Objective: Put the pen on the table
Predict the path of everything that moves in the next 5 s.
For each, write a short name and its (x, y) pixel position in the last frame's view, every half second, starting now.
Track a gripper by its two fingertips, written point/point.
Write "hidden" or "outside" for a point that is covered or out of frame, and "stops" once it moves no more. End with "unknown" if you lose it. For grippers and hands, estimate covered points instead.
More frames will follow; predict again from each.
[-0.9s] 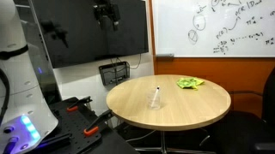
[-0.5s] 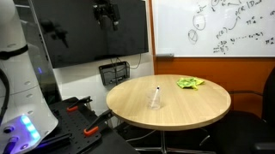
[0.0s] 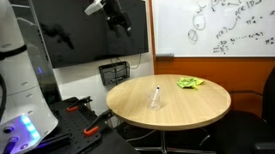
white pen with black cap: (155, 97) (155, 97) (155, 97) (155, 97) (155, 97) (155, 97) (155, 97) (155, 97) (155, 86) (149, 81) (138, 83)
gripper: (130, 36)/(120, 37) (146, 61)/(137, 61) (151, 74)/(142, 73) (156, 85)/(151, 83) (154, 88)/(151, 87) (155, 91)/(152, 90) (157, 94)/(155, 93) (158, 94)/(157, 93) (158, 82)/(157, 82) (154, 63)/(152, 64) (135, 74)/(133, 73)

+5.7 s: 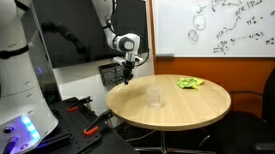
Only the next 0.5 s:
white pen with black cap: (123, 86) (129, 93)

